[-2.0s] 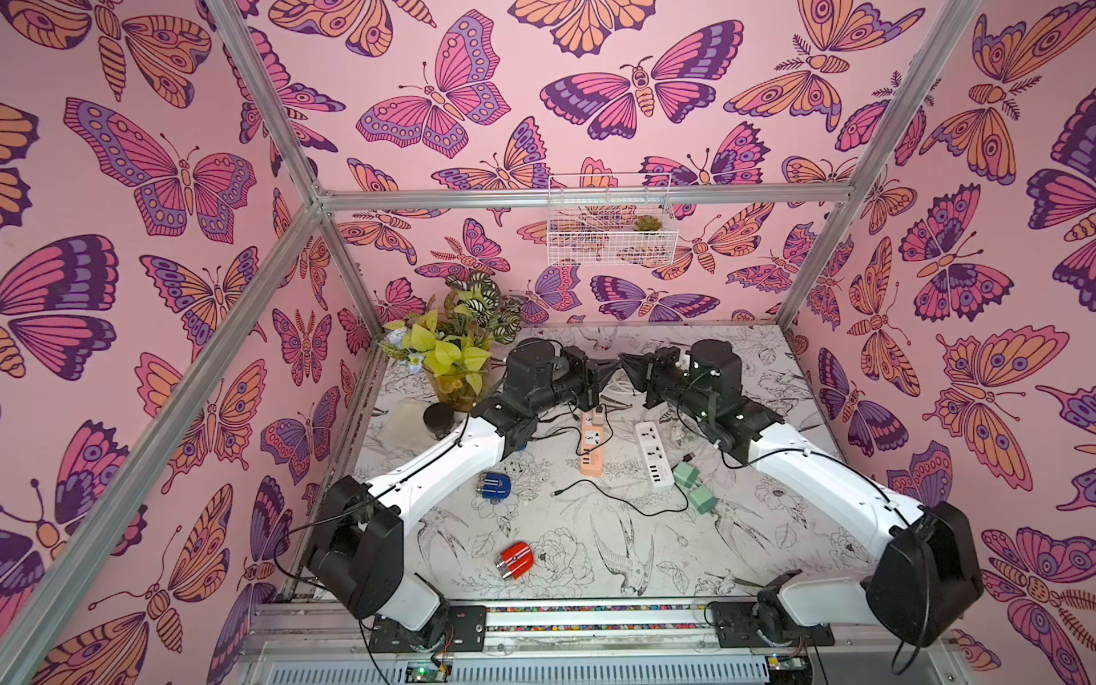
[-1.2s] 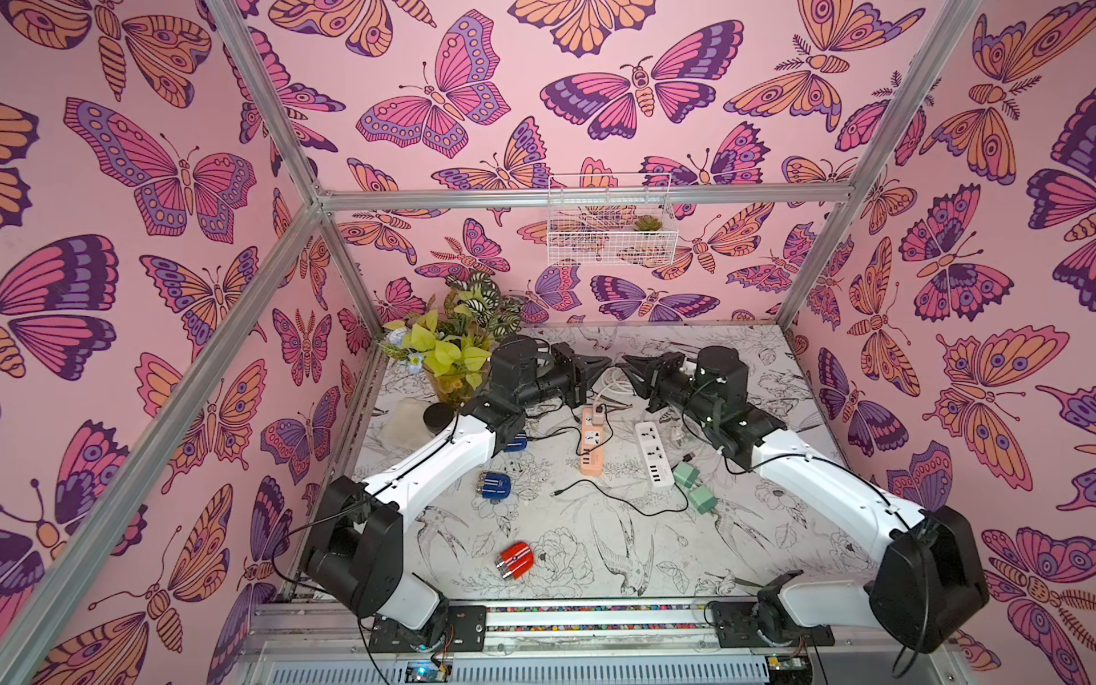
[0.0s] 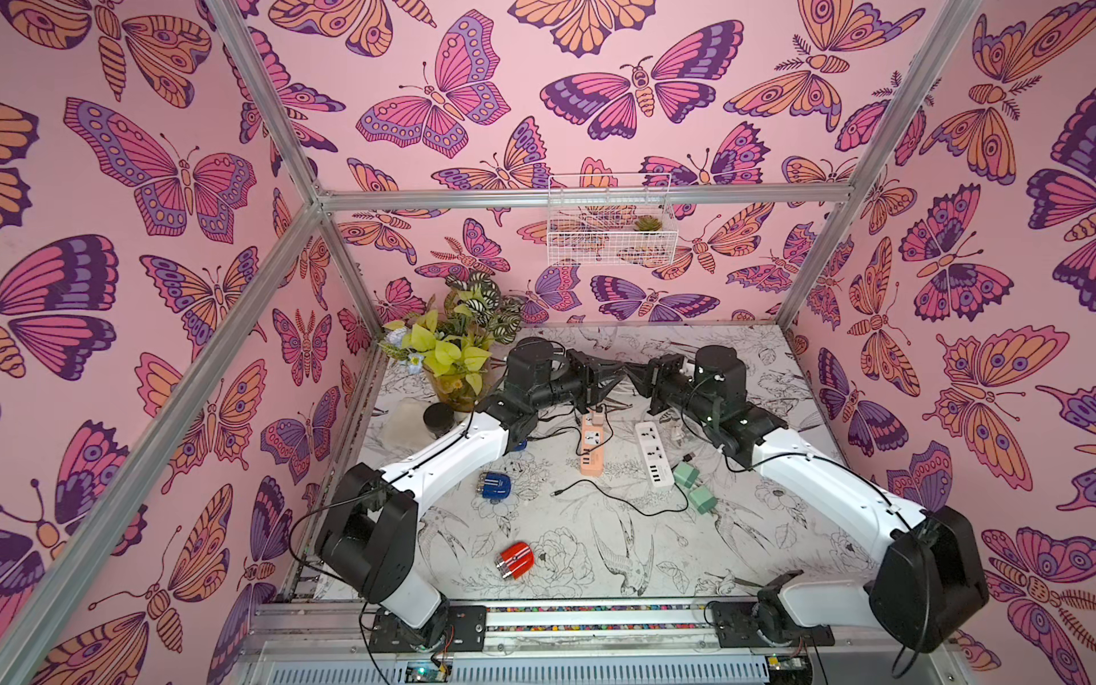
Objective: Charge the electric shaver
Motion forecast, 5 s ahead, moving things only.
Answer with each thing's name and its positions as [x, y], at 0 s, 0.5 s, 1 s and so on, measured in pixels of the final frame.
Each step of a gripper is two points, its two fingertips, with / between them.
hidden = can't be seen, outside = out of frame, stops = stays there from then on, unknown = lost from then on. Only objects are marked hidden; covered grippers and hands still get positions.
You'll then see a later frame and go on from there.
green charger cube: [687, 474] [687, 474] [687, 474] [687, 474] [687, 474] [687, 474] [687, 472] [688, 468] [688, 458] [694, 399] [639, 356]
robot's left gripper: [623, 375]/[624, 364] [623, 373]/[623, 370] [622, 378]/[622, 373] [621, 380]/[621, 378] [609, 385]/[609, 383] [609, 387]/[609, 384] [606, 386]/[606, 384] [605, 386]/[605, 384] [603, 385]/[604, 383] [599, 378]/[599, 376] [603, 370]/[604, 368]
robot's right gripper: [624, 364]/[624, 366] [623, 365]/[623, 366] [624, 368]/[623, 369] [629, 367]/[628, 377] [690, 438]/[693, 458] [674, 453]/[675, 478] [687, 458]/[687, 483] [692, 458]/[693, 481] [689, 465]/[692, 481] [692, 387]/[694, 406] [643, 344]/[639, 360]

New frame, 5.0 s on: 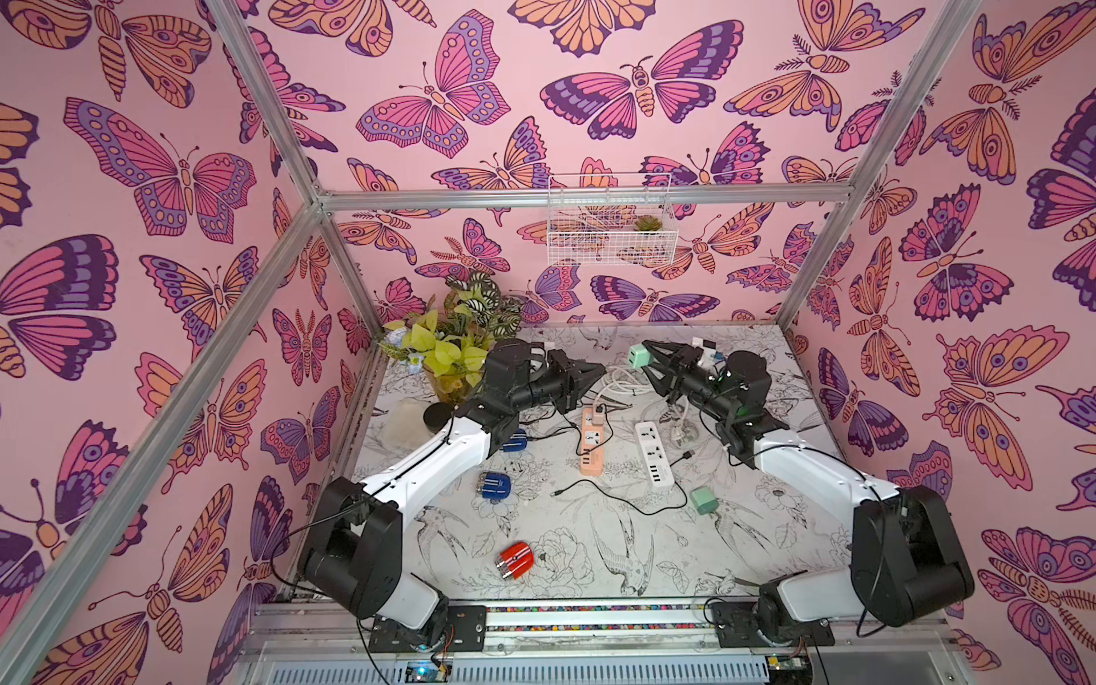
green charger cube: [639, 356] [623, 361] [620, 360] [619, 361] [617, 363] [614, 366] [614, 368] [629, 384] [644, 401] stops
robot's left gripper: [603, 370]/[604, 368] [605, 369]/[606, 366] [606, 369]/[606, 367] [606, 368]/[606, 366] [606, 369]/[606, 367] [603, 374]/[603, 372] [603, 372]/[603, 369] [585, 402]/[598, 386] [606, 405]/[629, 406] [627, 404]/[642, 407] [634, 402]/[648, 404]
robot's right gripper: [643, 344]/[639, 360] [628, 349]/[624, 365] [625, 348]/[621, 364] [624, 350]/[620, 366] [622, 350]/[618, 366] [615, 356]/[612, 372] [614, 353]/[611, 370] [653, 381]/[653, 400] [643, 393]/[645, 413] stops

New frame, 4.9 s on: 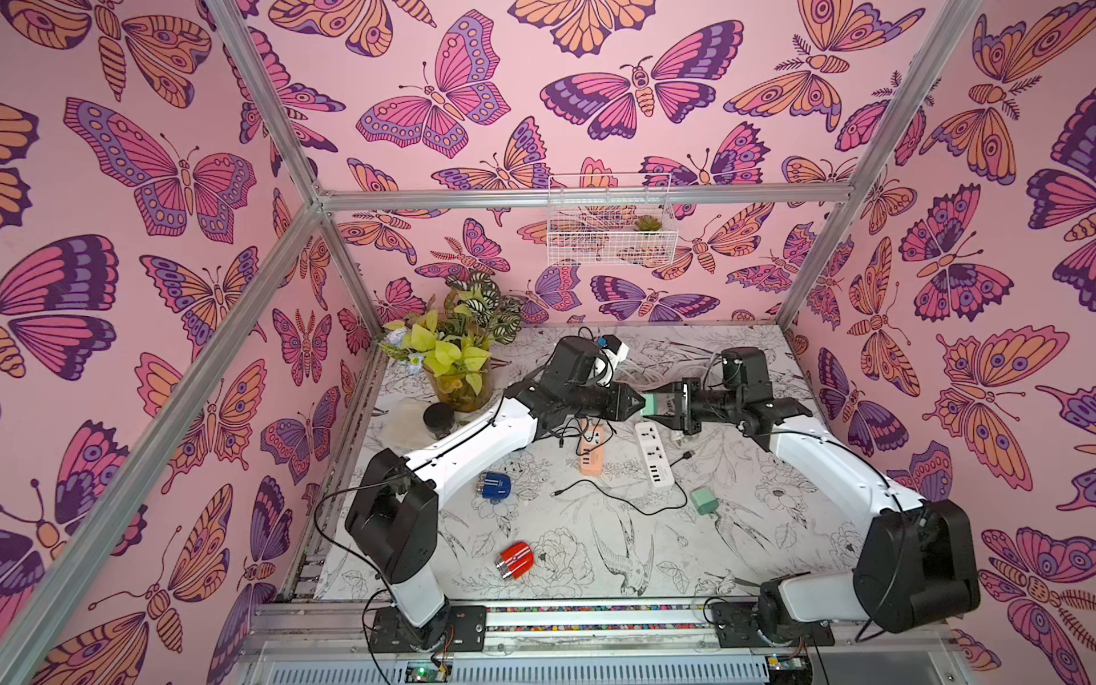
green charger cube: [649, 404] [644, 401] [632, 399] [605, 416] [594, 416] [586, 426] [579, 440] hidden [613, 468] [613, 478] [614, 476]
white power strip: [654, 454] [654, 454] [654, 454] [654, 454] [654, 454] [639, 473] [613, 500] stops
black USB cable: [637, 500] [637, 500] [637, 500] [637, 500] [637, 500] [637, 502] [628, 531] stops
black charging cable: [586, 435] [586, 435] [582, 437] [569, 444] [563, 444] [558, 449] [551, 459] [558, 462] [584, 457] stops
robot's left gripper: [635, 402]/[645, 404] [637, 405]/[647, 406] [625, 407]/[634, 407] [598, 424]/[608, 422] [587, 424]/[597, 422] [581, 431]/[591, 429] [573, 446]/[583, 444] [591, 460]/[601, 459] [610, 468]/[622, 469] [610, 479]/[622, 480] [612, 477]/[624, 479]
robot's right gripper: [643, 393]/[644, 414] [641, 389]/[641, 410] [682, 382]/[687, 398] [652, 429]/[676, 447] [635, 445]/[663, 452] [627, 466]/[646, 470] [602, 490]/[622, 496] [628, 455]/[661, 469] [676, 460]/[708, 477] stops

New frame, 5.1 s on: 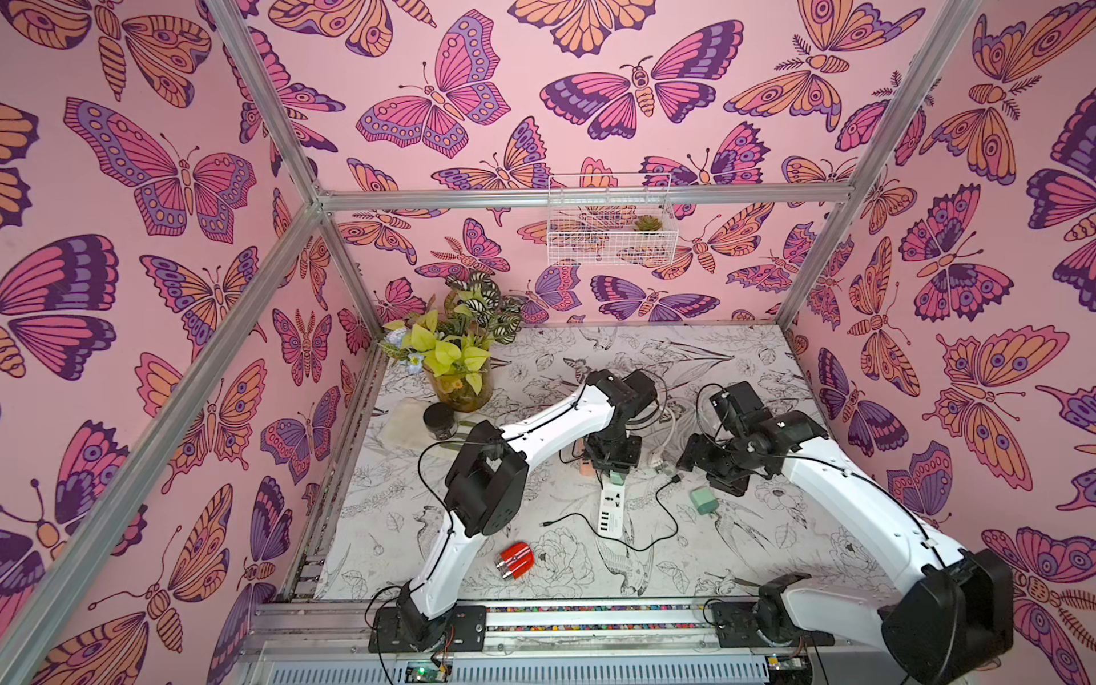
robot's left gripper: [613, 476]/[624, 477] [614, 474]/[626, 475] [612, 477]/[623, 479] [612, 476]/[624, 479] [613, 476]/[624, 479] [617, 458]/[643, 464] [559, 432]/[580, 425] [532, 443]/[541, 432] [513, 444]/[520, 434] [515, 444]/[522, 435] [536, 443]/[545, 425]
robot's right gripper: [677, 465]/[708, 483] [676, 467]/[707, 485] [675, 468]/[706, 486] [676, 469]/[707, 487] [676, 470]/[707, 488] [675, 470]/[707, 488] [663, 446]/[687, 456] [601, 444]/[613, 443] [587, 459]/[604, 453] [591, 462]/[599, 460] [595, 448]/[596, 448]

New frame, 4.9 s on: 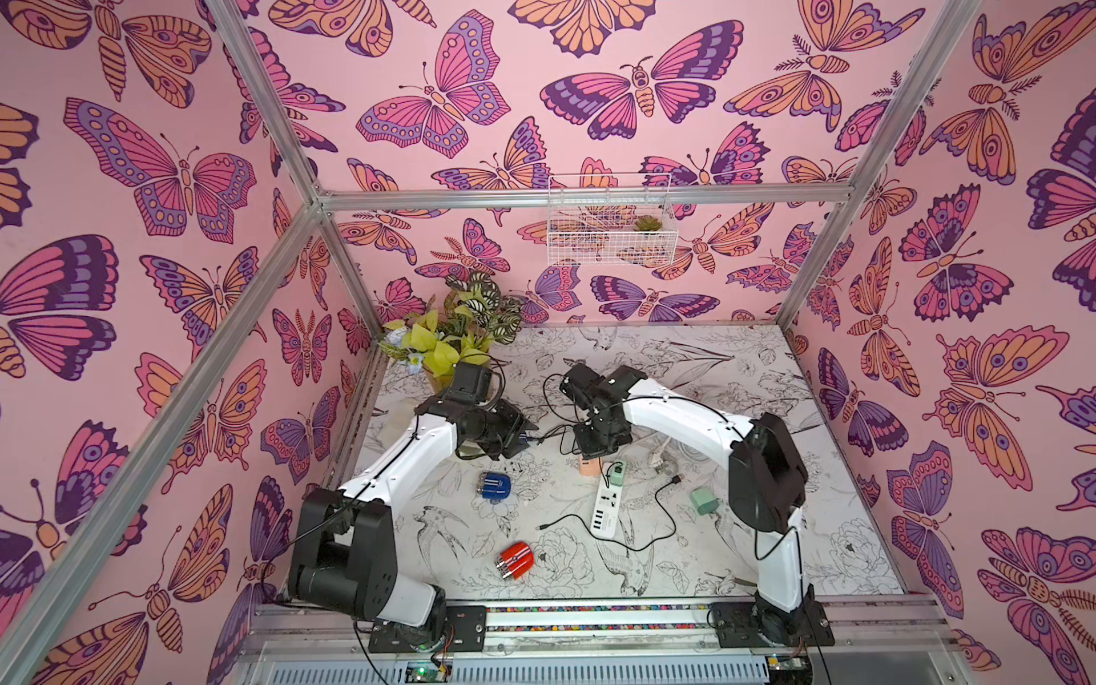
robot's left gripper: [529, 444]/[538, 428] [557, 440]/[566, 415] [564, 438]/[566, 405] [573, 435]/[573, 407] [577, 439]/[577, 418] [571, 435]/[571, 423] [571, 426]/[570, 422] [564, 396]/[564, 394] [565, 367]/[565, 366] stops
robot's right gripper: [595, 454]/[595, 453] [600, 447]/[601, 446] [605, 448]/[606, 448] [607, 439]/[608, 439] [611, 434]/[612, 434] [612, 438]/[612, 438] [613, 446]/[614, 446] [620, 417]/[635, 427] [585, 371]/[590, 389] [571, 380]/[572, 391] [566, 379]/[567, 386]

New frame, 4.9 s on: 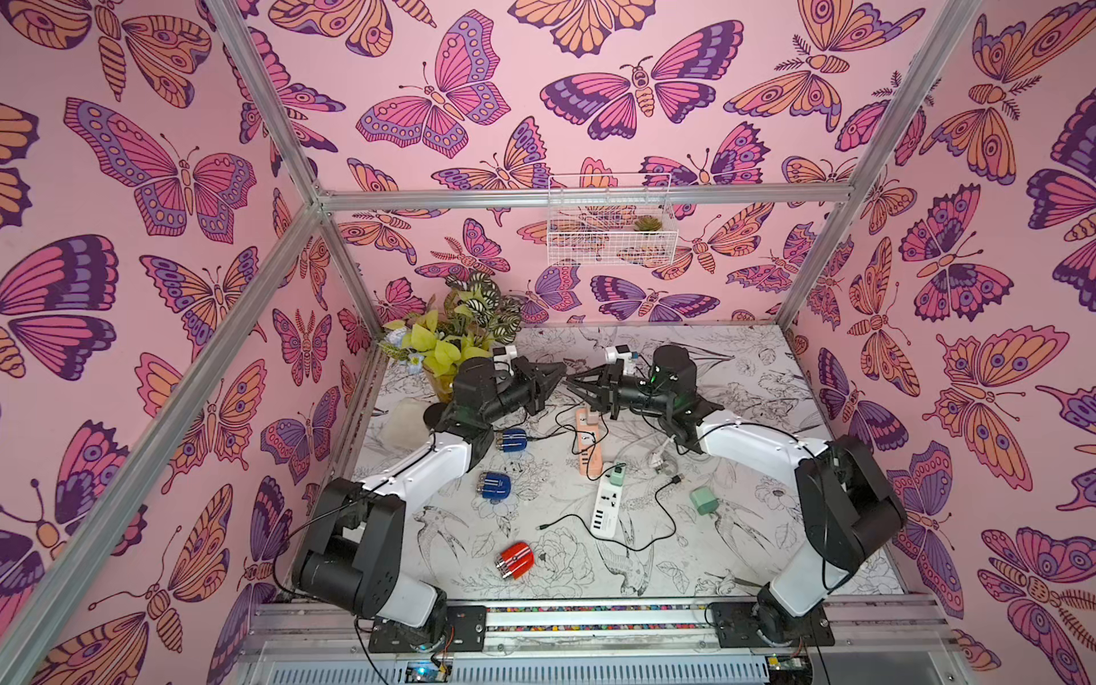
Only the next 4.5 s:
black charging cable: [586, 432] [586, 432] [586, 432] [586, 437] [586, 445] [586, 449] [586, 452] [585, 454] [581, 462] [576, 469]
blue electric shaver: [495, 486] [495, 486] [495, 486] [495, 486] [495, 486] [495, 486] [495, 487] [498, 486] [503, 468] [509, 451]
robot's left gripper: [566, 368]/[566, 366] [567, 370]/[567, 369] [568, 373]/[568, 371] [563, 387]/[564, 373] [508, 451]/[515, 428] [486, 513]/[494, 481] [486, 507]/[493, 476] [488, 505]/[493, 481] [501, 464]/[503, 436] [507, 464]/[508, 437]
robot's right gripper: [567, 379]/[568, 387] [564, 377]/[565, 383] [565, 379]/[565, 383] [564, 384]/[565, 385] [574, 400]/[574, 401] [576, 409]/[576, 410] [578, 413]/[579, 414] [578, 413]/[578, 414] [554, 433]/[554, 433] [539, 442]/[539, 443]

